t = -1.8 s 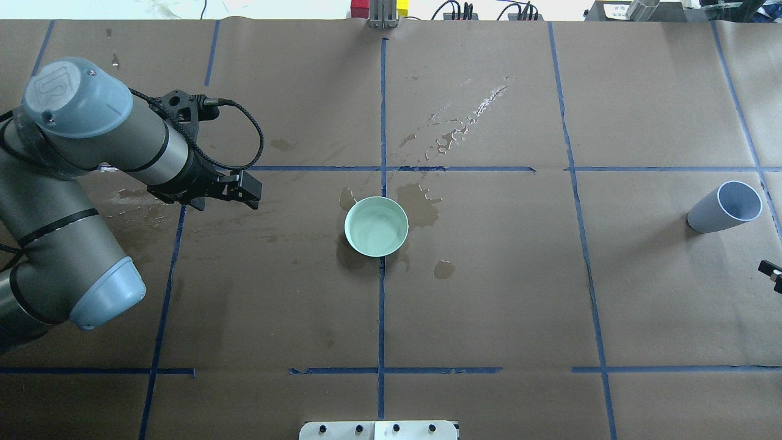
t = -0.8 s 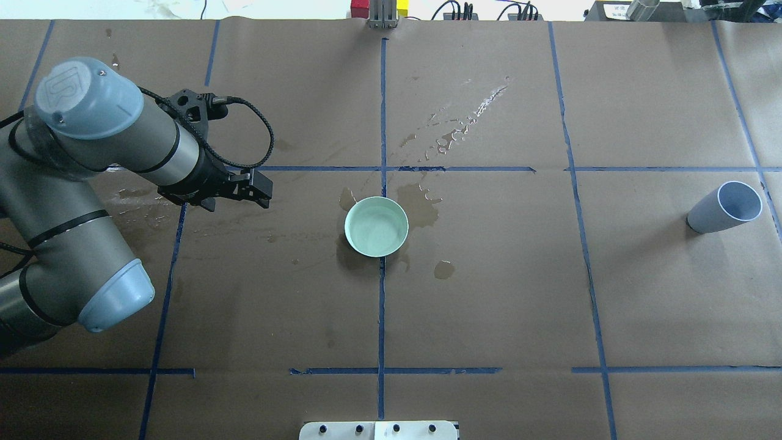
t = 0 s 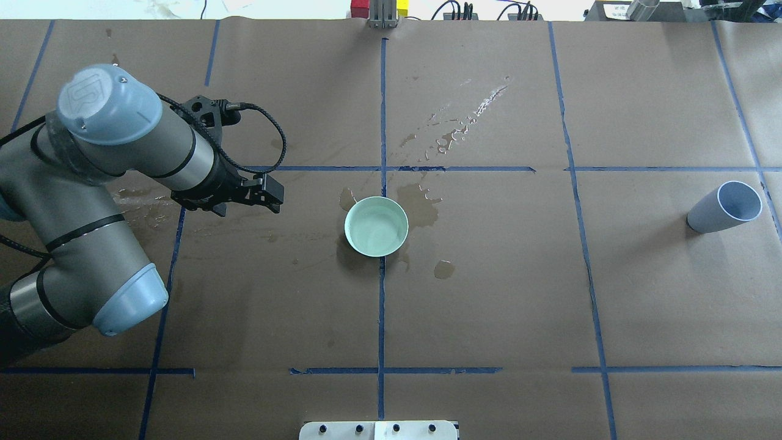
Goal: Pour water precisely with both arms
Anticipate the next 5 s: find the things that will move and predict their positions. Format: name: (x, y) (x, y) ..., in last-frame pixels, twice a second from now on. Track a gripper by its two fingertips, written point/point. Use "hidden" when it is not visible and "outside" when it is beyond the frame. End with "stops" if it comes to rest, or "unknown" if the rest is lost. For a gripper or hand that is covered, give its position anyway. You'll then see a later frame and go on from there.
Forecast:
light green bowl: (376, 227) (376, 227) (376, 227) (376, 227) (376, 227) (376, 227) (379, 227) (383, 224) (385, 219) (311, 188) (240, 163)
robot's left gripper: (228, 213)/(277, 210) (240, 216)/(289, 213) (254, 221)/(302, 217) (276, 218)/(323, 212) (305, 223)/(350, 214) (327, 232)/(368, 222) (345, 232)/(362, 228) (351, 233)/(356, 232) (353, 223)/(354, 222) (302, 196)/(303, 195) (195, 164)/(196, 164)

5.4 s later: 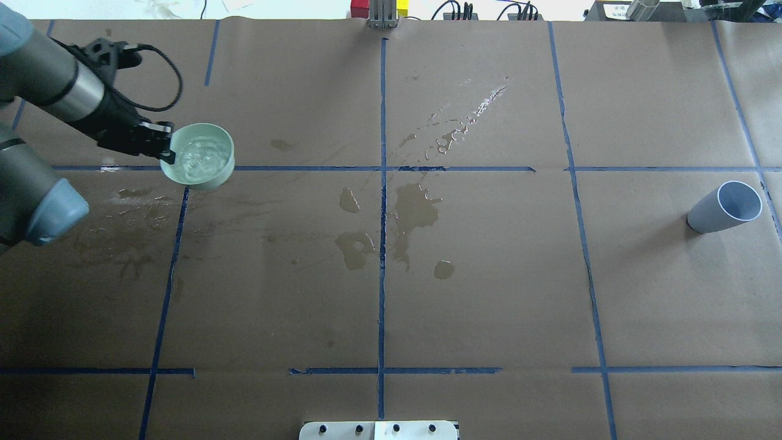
light green bowl: (198, 155) (45, 195) (37, 204) (40, 203) (51, 210) (69, 226) (75, 232) stops
robot's left gripper: (110, 160)/(111, 160) (23, 192)/(24, 192) (13, 204)/(14, 204) (17, 204)/(18, 204) (35, 213)/(36, 214) (48, 225)/(49, 225) (44, 226)/(57, 227) (22, 211)/(57, 216) outside outside outside

